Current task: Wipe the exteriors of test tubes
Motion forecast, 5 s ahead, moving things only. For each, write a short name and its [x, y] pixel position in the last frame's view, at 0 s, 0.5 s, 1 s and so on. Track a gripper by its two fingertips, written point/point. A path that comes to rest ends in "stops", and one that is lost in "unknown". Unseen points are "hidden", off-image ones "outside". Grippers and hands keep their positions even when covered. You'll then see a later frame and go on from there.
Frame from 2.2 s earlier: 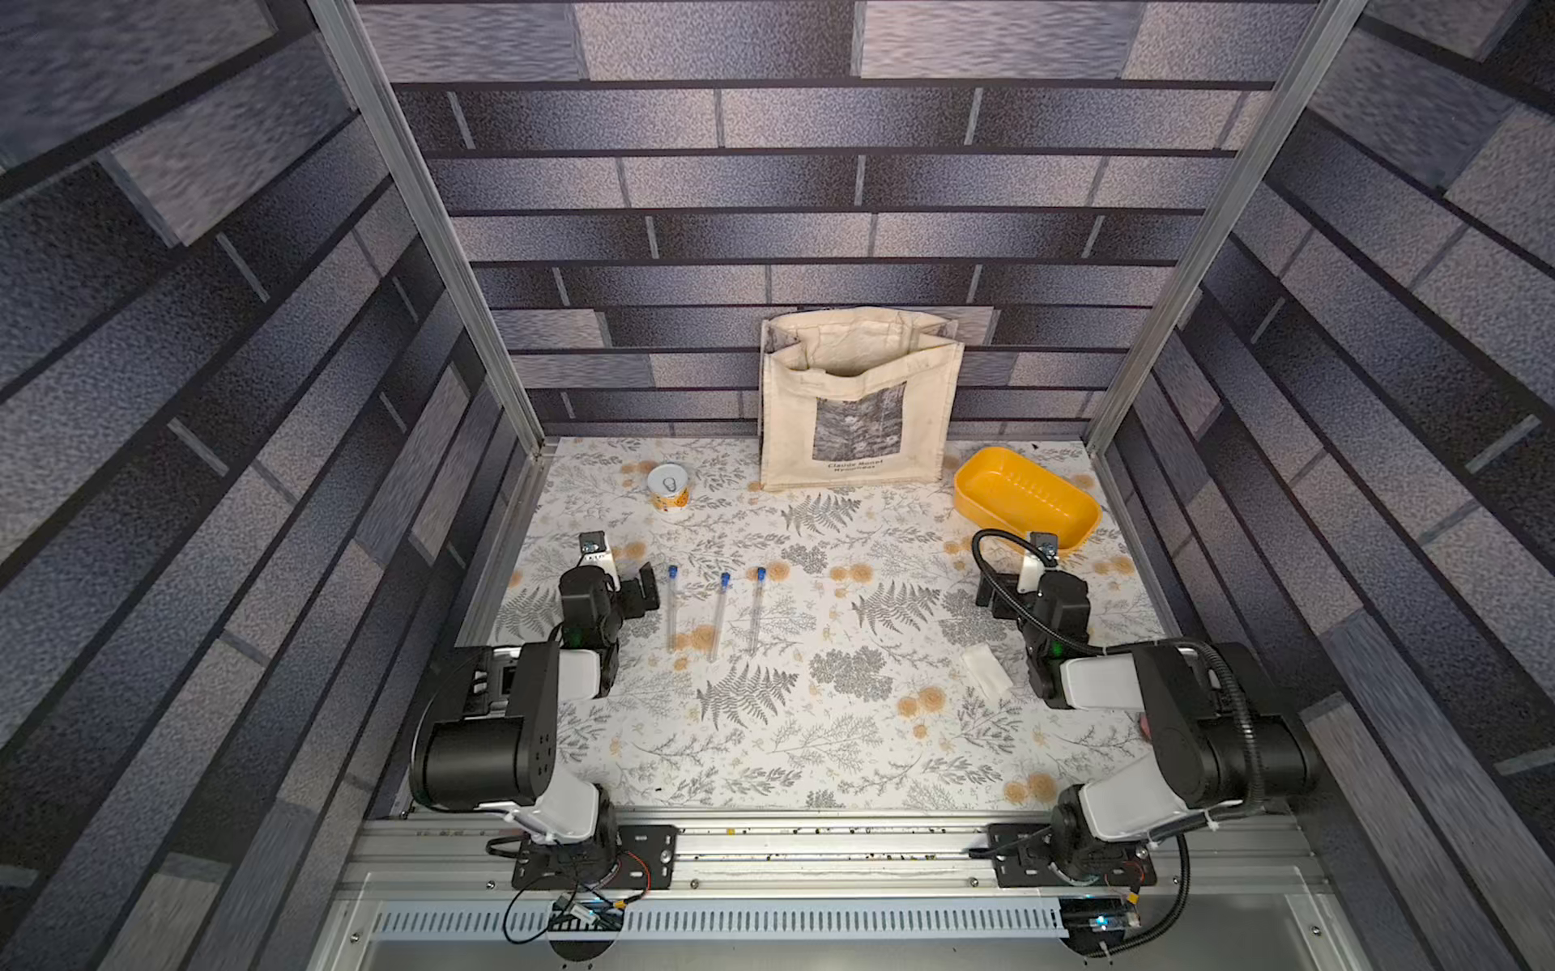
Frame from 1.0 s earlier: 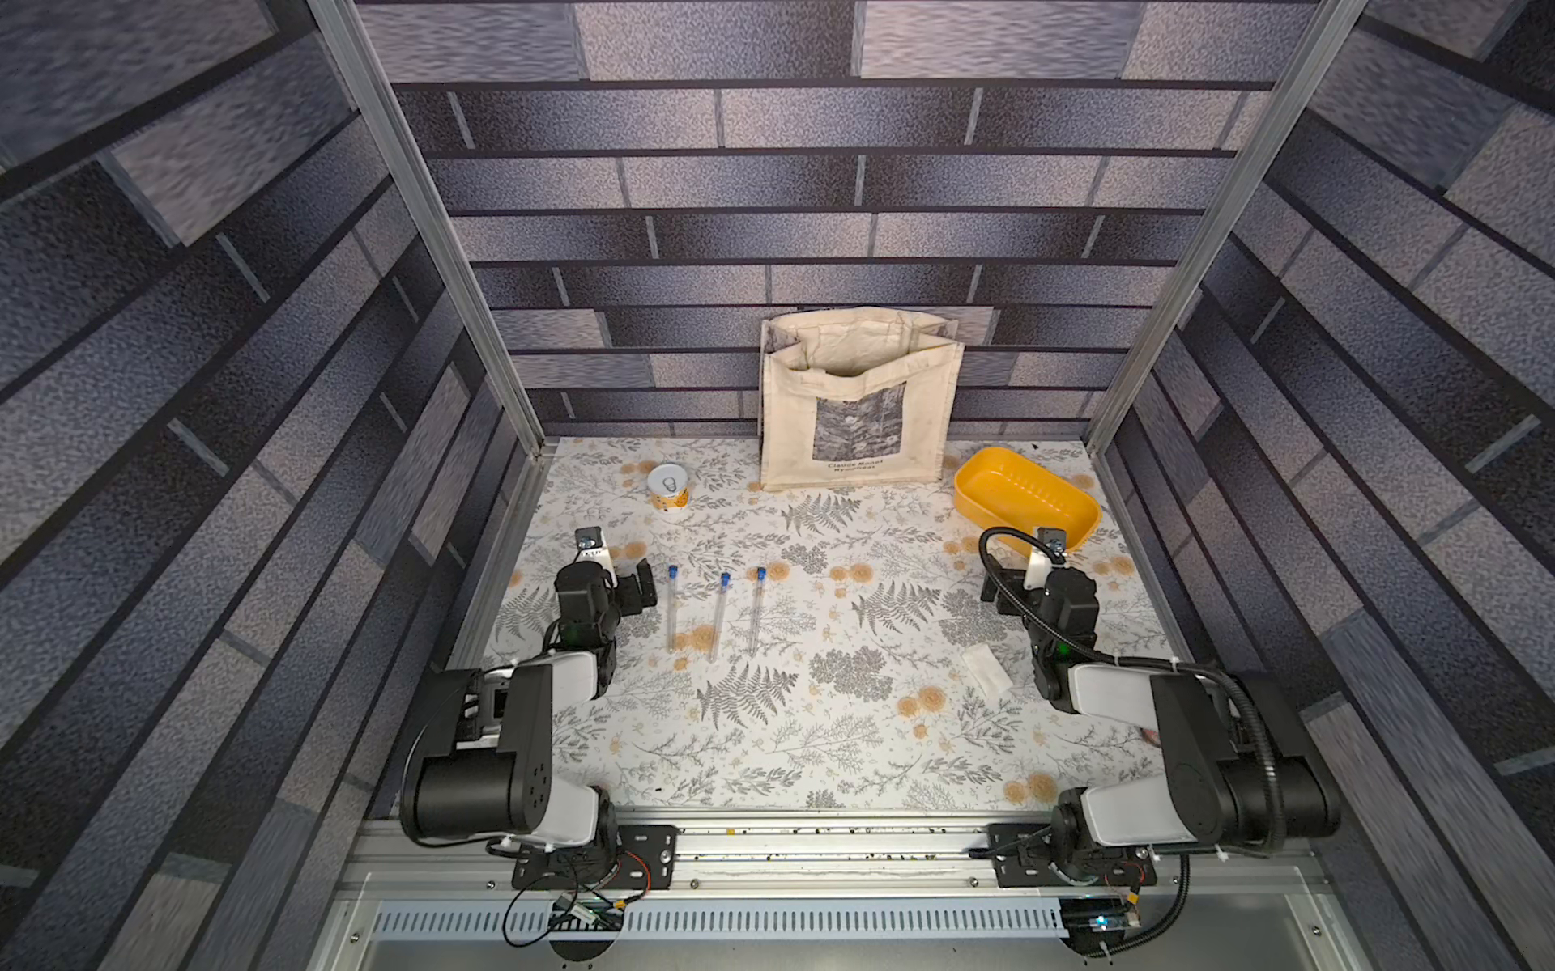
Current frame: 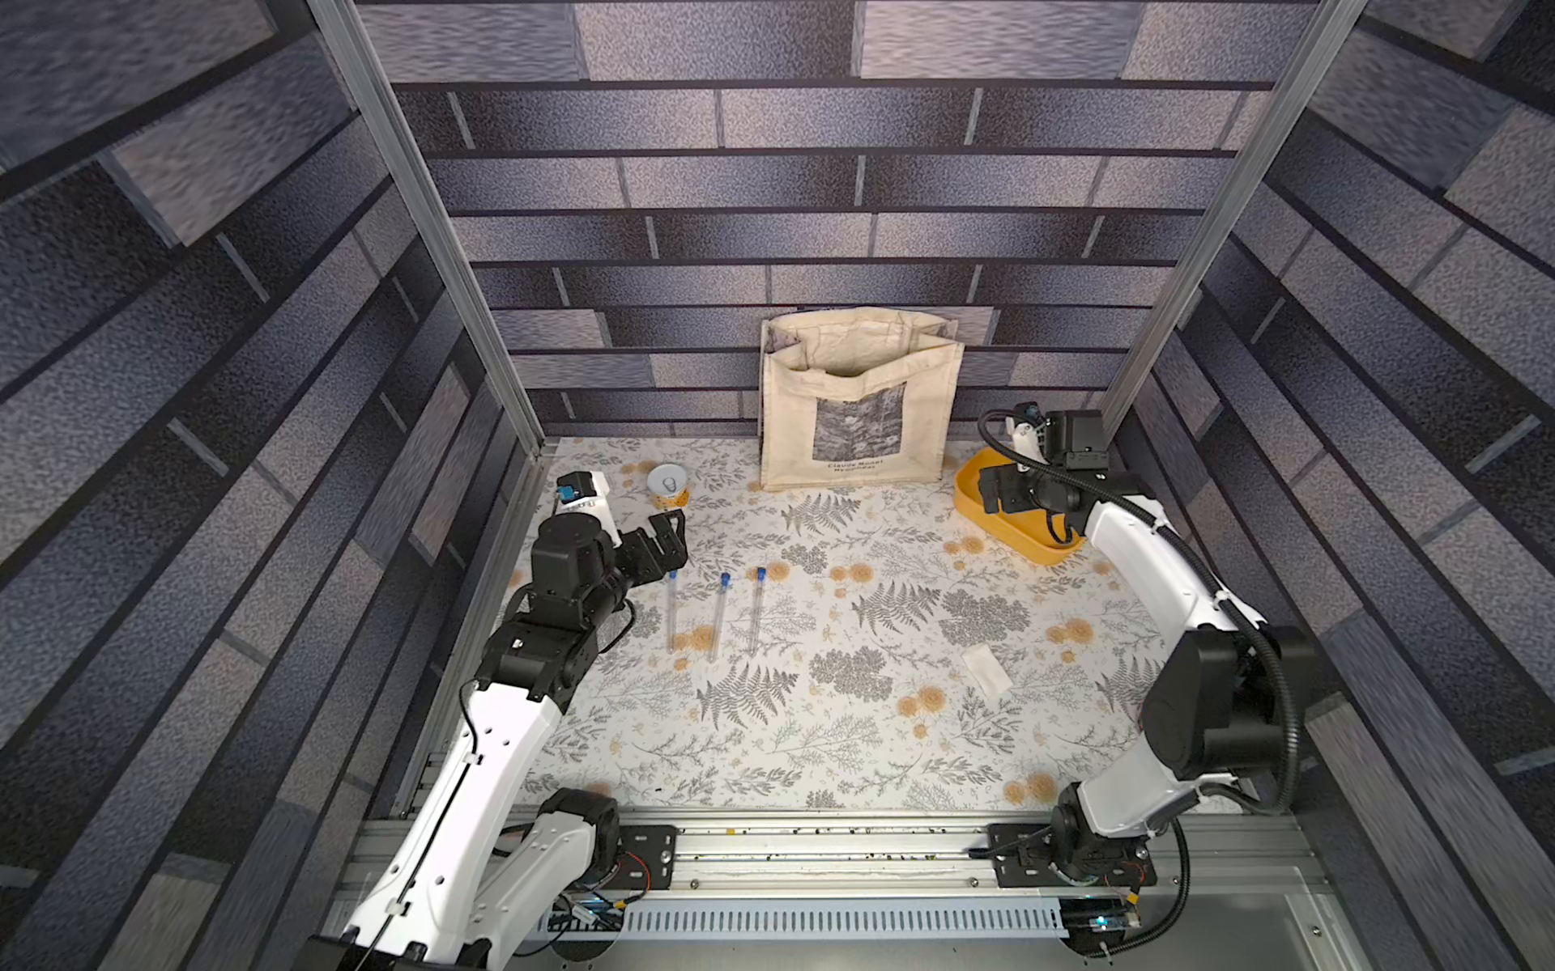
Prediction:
yellow plastic tray: [1025, 505] [1023, 505] [1026, 510] [1039, 523] [1042, 527] [988, 549] [910, 586] [868, 606] [853, 621] stops
left gripper: [668, 563]/[688, 544] [677, 580]/[694, 552] [680, 588]/[697, 556] [678, 591]/[695, 560] [678, 598]/[695, 566] [675, 604]/[690, 576] [666, 613]/[679, 592] stops
right gripper: [989, 512]/[982, 490] [989, 527]/[977, 510] [994, 536]/[983, 522] [995, 533]/[988, 524] [994, 529]/[986, 522] [932, 547]/[925, 539] [848, 584]/[841, 576] [807, 607]/[800, 600] [794, 626]/[790, 619] [794, 638]/[785, 631] [792, 634]/[790, 602]

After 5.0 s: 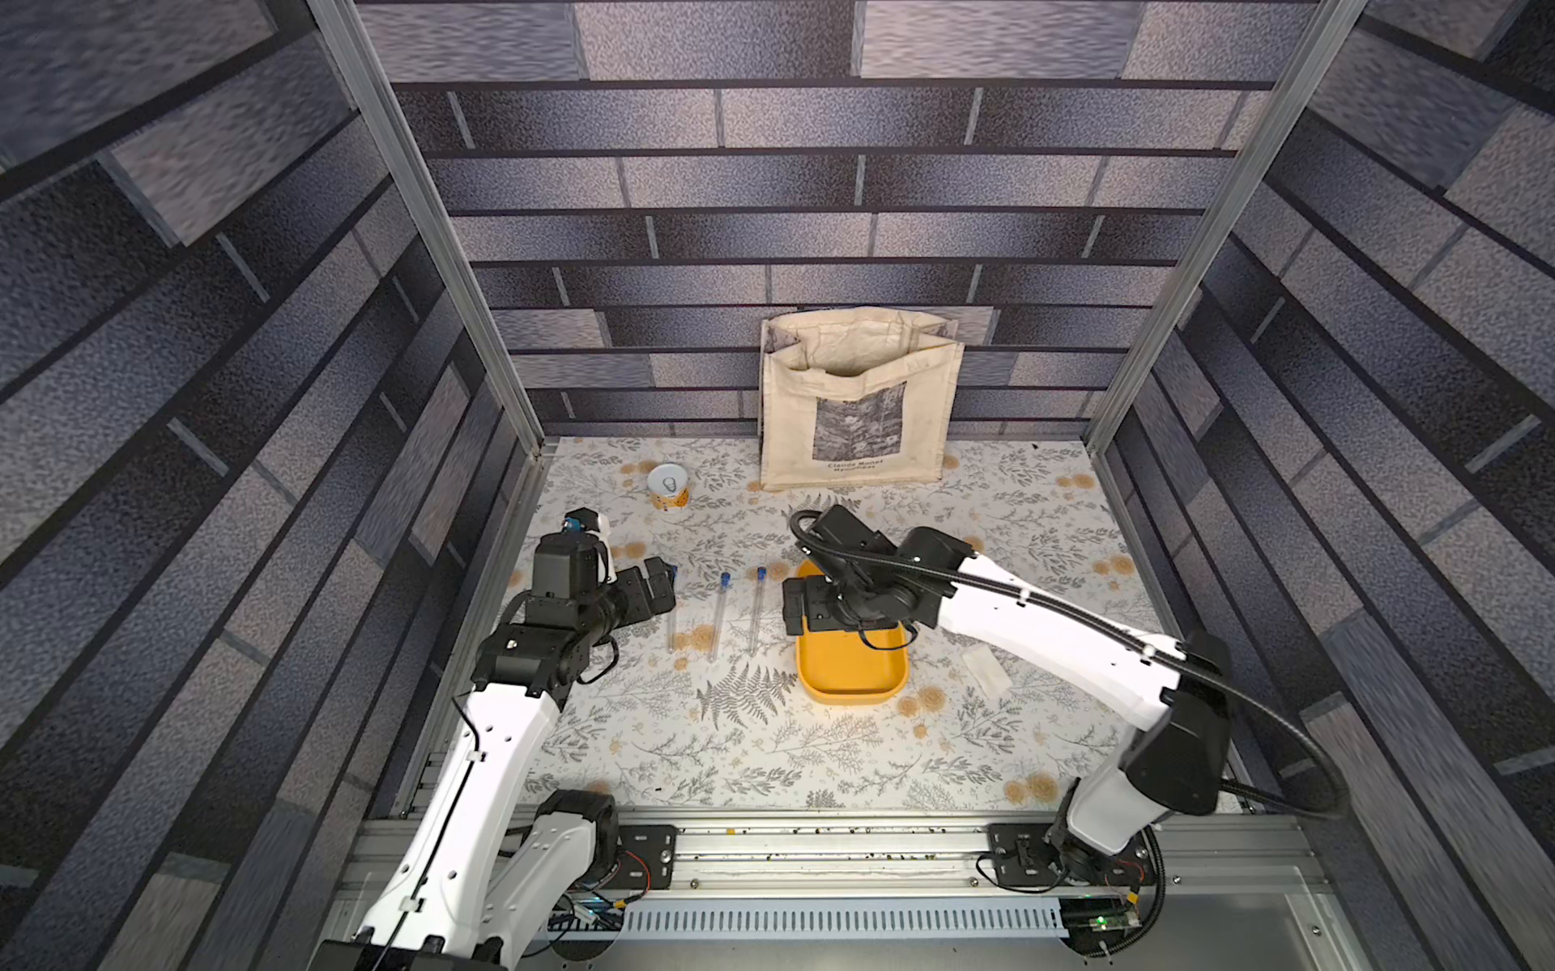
left gripper: [663, 612]/[678, 592] [688, 606]/[702, 585] [714, 600]/[726, 578] [739, 595]/[751, 570] stops
right gripper: [792, 634]/[790, 602] [858, 649]/[851, 621] [923, 664]/[913, 639] [989, 680]/[974, 658] [991, 687]/[972, 665] [991, 688]/[973, 666] [991, 688]/[973, 667] [991, 684]/[975, 663] [991, 680]/[974, 662] stops

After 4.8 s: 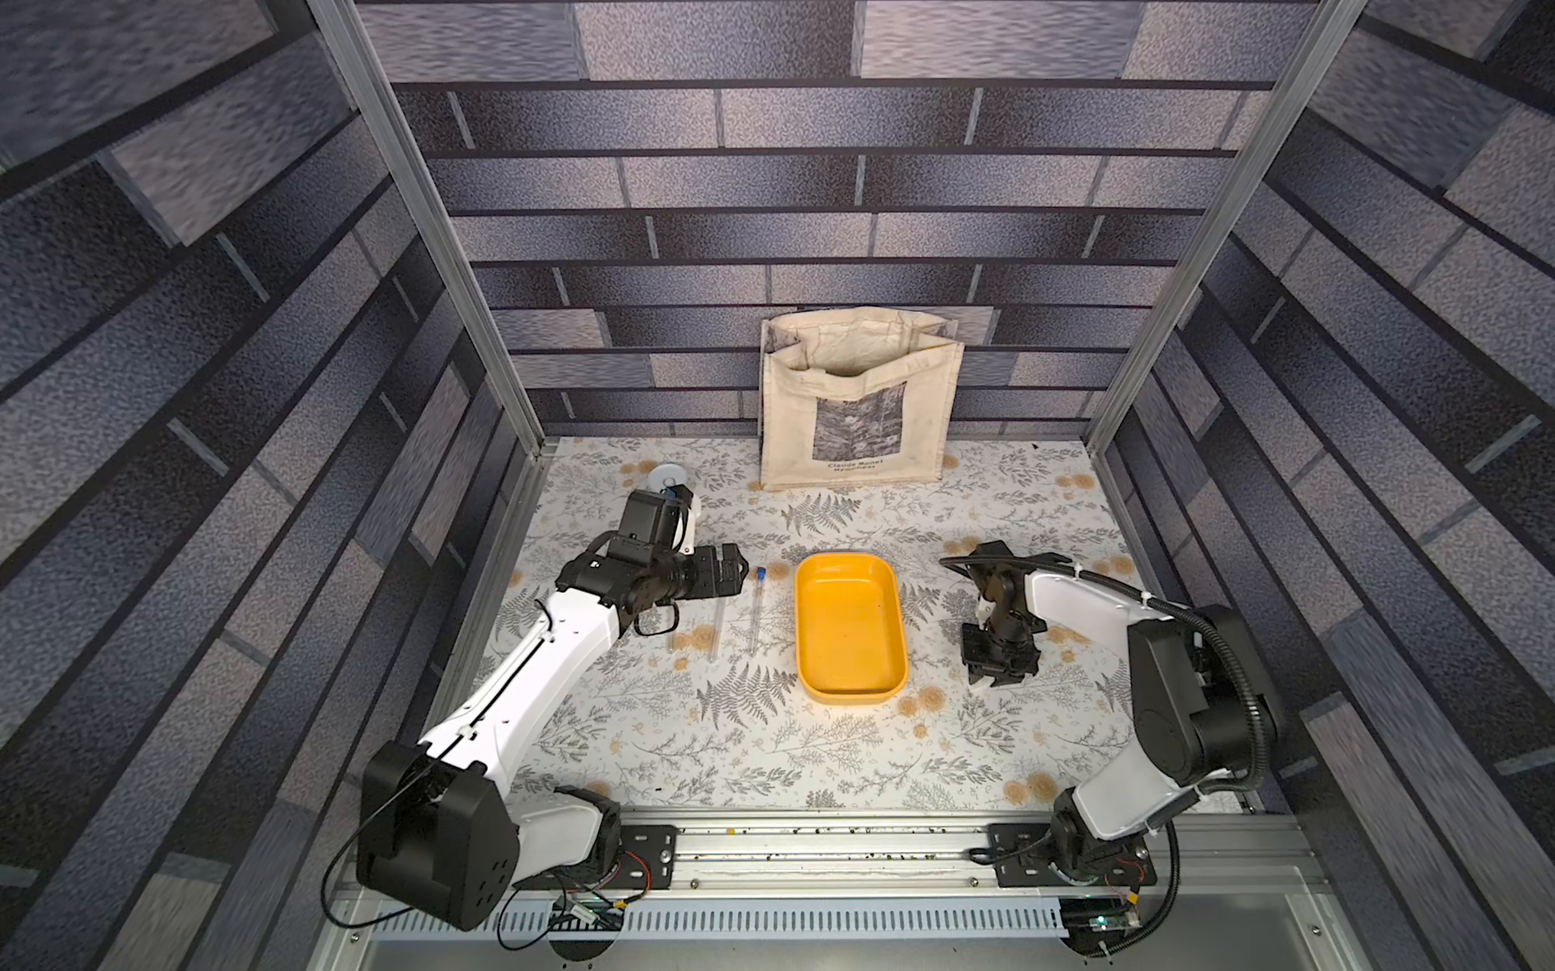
white wipe: [979, 670] [979, 670] [979, 668] [966, 663] [957, 657] [956, 658] [957, 663] [957, 668] [957, 668] [957, 668] [895, 639]
left gripper: [736, 592]/[748, 568] [736, 592]/[748, 568] [736, 592]/[748, 568] [738, 592]/[753, 575] [748, 579]/[772, 573] [749, 573]/[778, 572] [747, 576]/[776, 576] [748, 578]/[775, 578] [751, 578]/[773, 578] [753, 578]/[765, 578] [757, 562]/[771, 562]
right gripper: [979, 680]/[969, 670] [979, 680]/[969, 670] [979, 678]/[969, 668] [963, 677]/[958, 668] [955, 681]/[952, 671] [958, 685]/[955, 675] [960, 690]/[957, 680] [960, 694]/[957, 685] [960, 694]/[957, 685] [960, 694]/[957, 685] [900, 665]/[897, 655]

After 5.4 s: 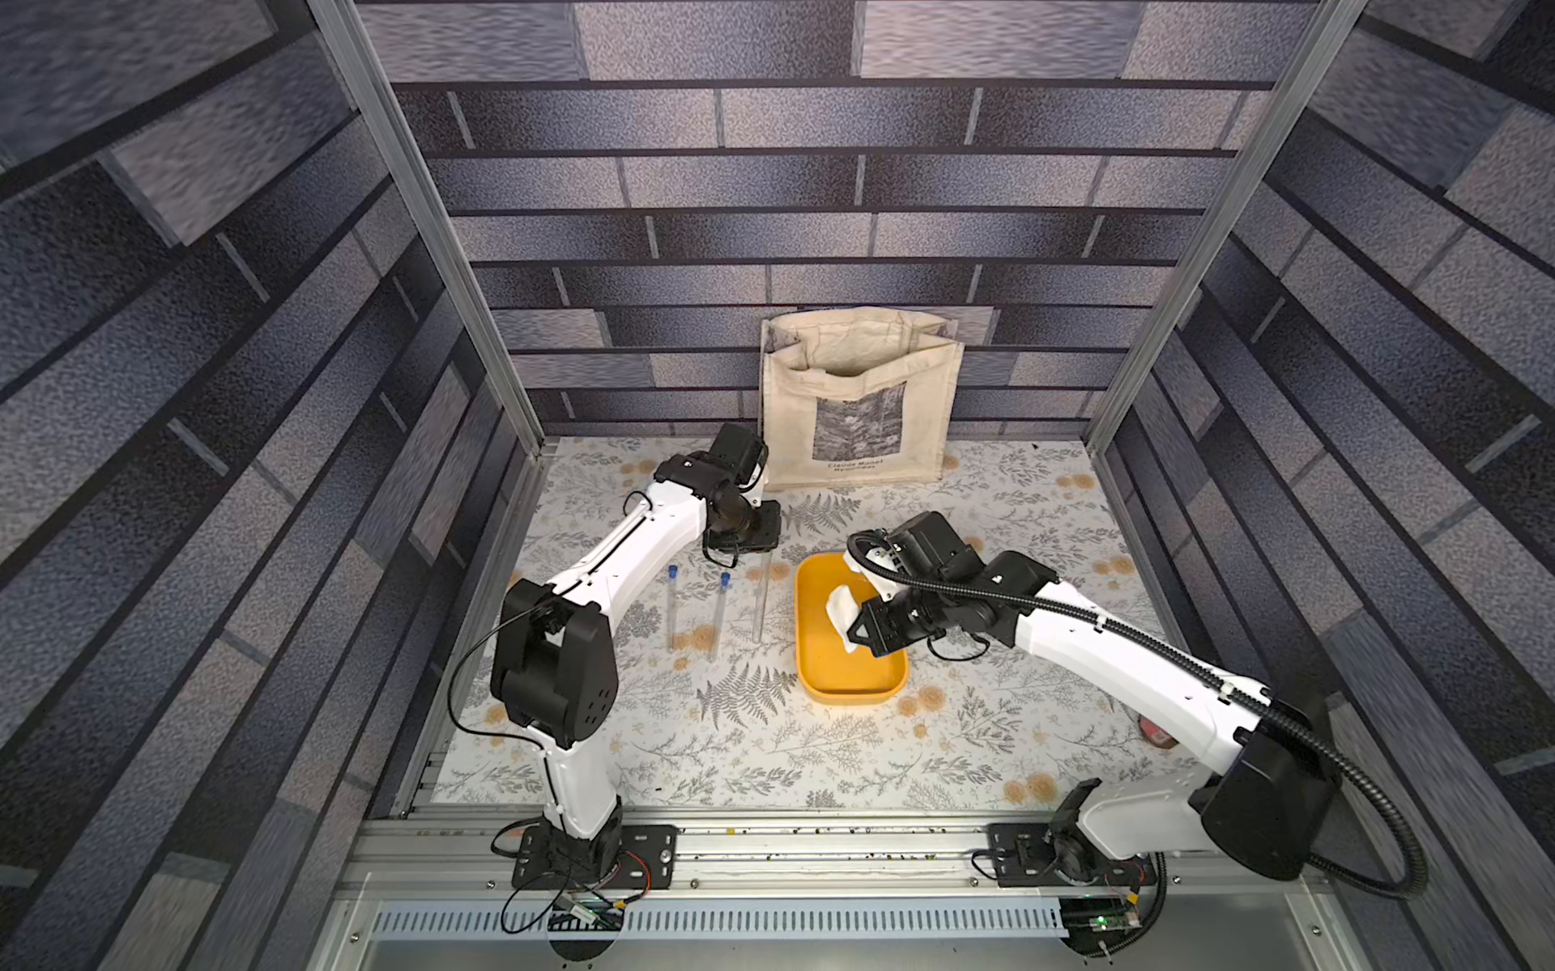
white wipe: [845, 617] [838, 615] [841, 615] [845, 598] [845, 616] [840, 646] [840, 655] [852, 618] [864, 598] [867, 603] [867, 610]
blue-capped test tube: [763, 592] [795, 605] [821, 614] [825, 614] [826, 614] [830, 614] [834, 614] [834, 614] [841, 614] [854, 616] [860, 617]
left gripper: [761, 549]/[775, 549] [797, 559]/[809, 554] [829, 566]/[838, 558] [831, 566]/[840, 558] [831, 566]/[841, 558] [835, 566]/[844, 558] [839, 566]/[848, 558] [841, 566]/[850, 558] [847, 567]/[856, 560] [859, 568]/[869, 561] [865, 568]/[875, 561]

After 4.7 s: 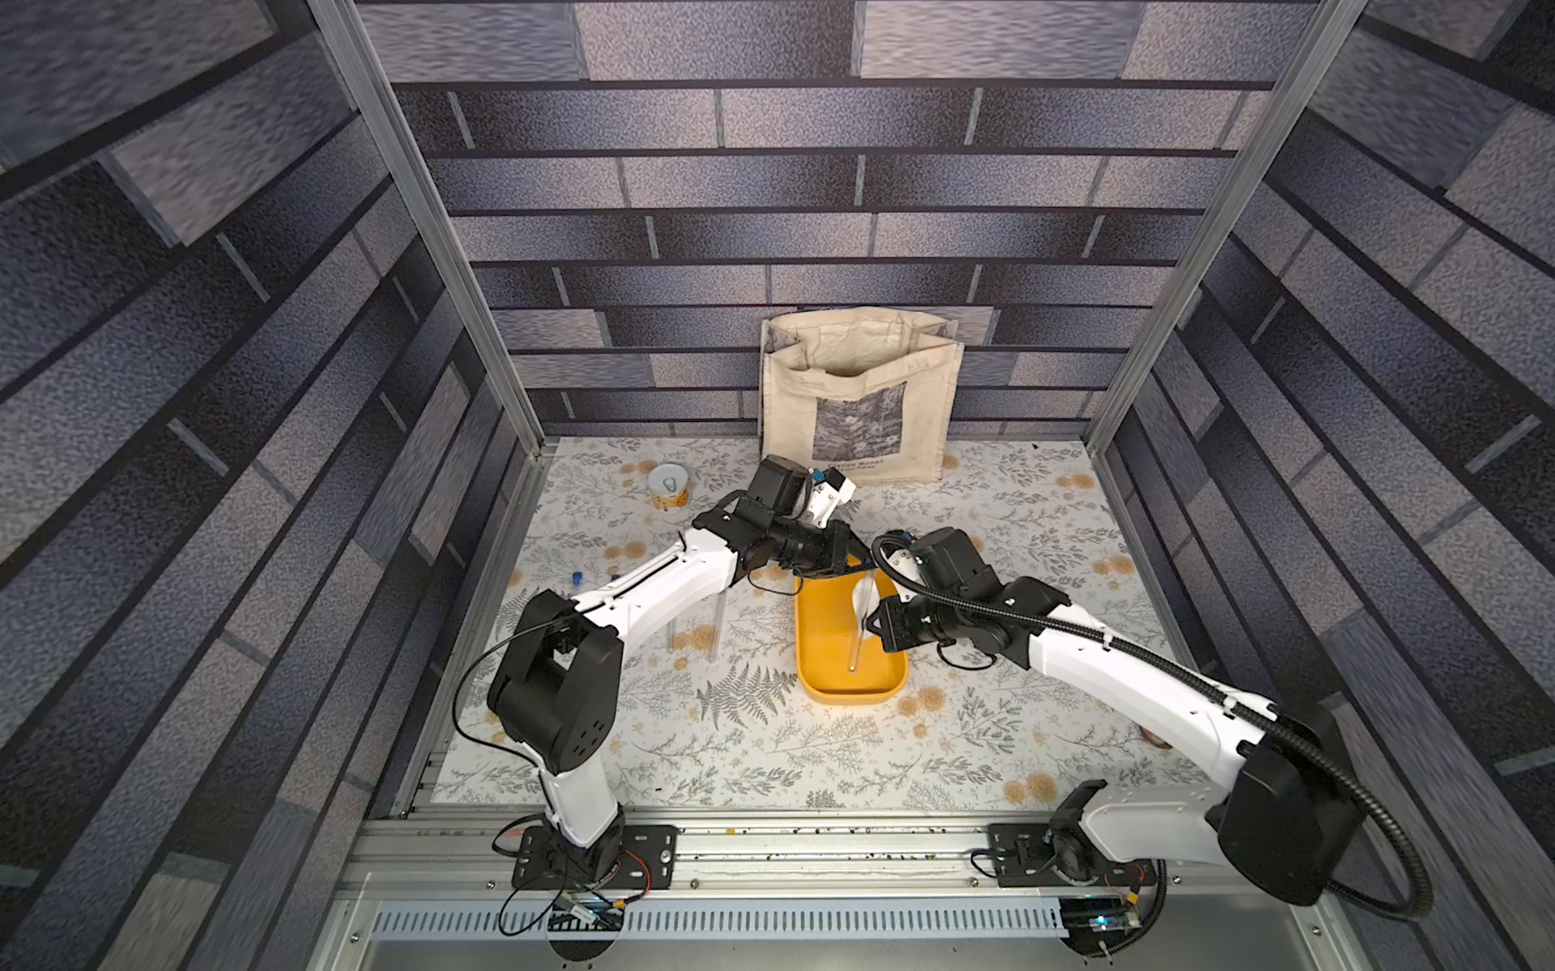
white wipe: [867, 604] [867, 614] [858, 641] [864, 617] [865, 619] [861, 647] [862, 639] [865, 621] [866, 608] [853, 660] [862, 637]
right gripper: [867, 626]/[865, 617] [870, 638]/[865, 629] [865, 663]/[860, 653] [869, 638]/[864, 629] [868, 641]/[863, 631] [866, 669]/[861, 659] [866, 661]/[861, 651] [867, 643]/[862, 633] [867, 630]/[862, 620] [858, 682]/[853, 672] [862, 659]/[858, 649]

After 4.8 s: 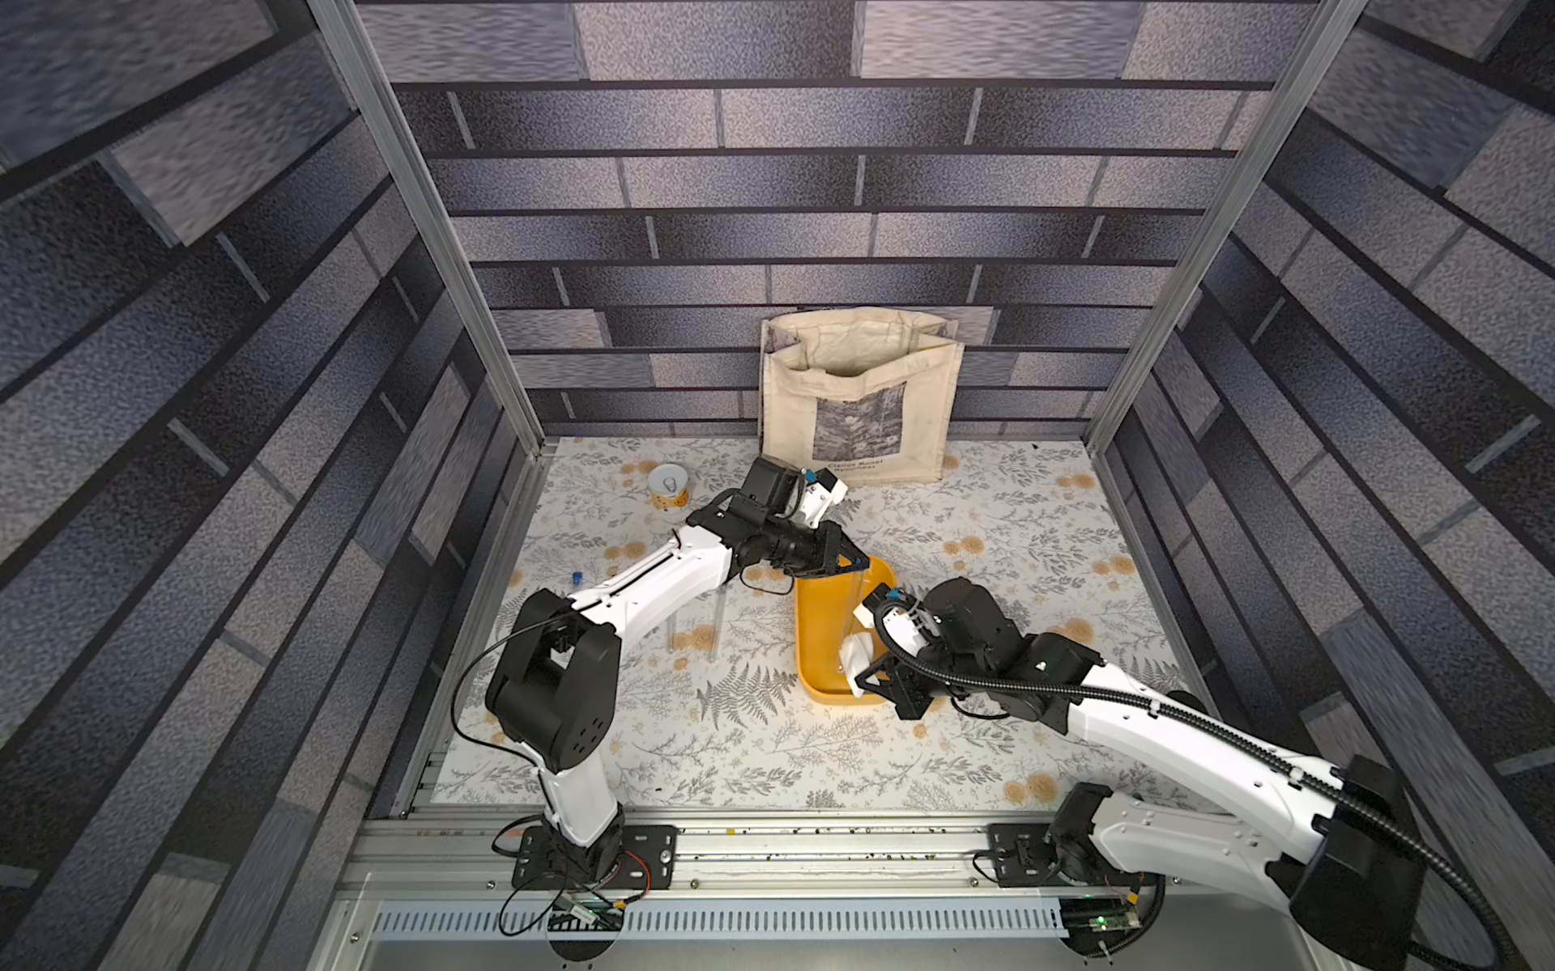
white wipe: [858, 660] [867, 602] [870, 614] [860, 653] [864, 623] [849, 637] [847, 634] [855, 614] [858, 623] [853, 651] [852, 643]
right gripper: [860, 682]/[855, 672] [865, 624]/[863, 614] [867, 636]/[863, 626] [859, 674]/[854, 665] [862, 645]/[857, 636] [857, 659]/[852, 652] [858, 655]/[853, 648] [864, 635]/[859, 626] [867, 644]/[862, 635] [863, 672]/[858, 663] [860, 665]/[855, 655]

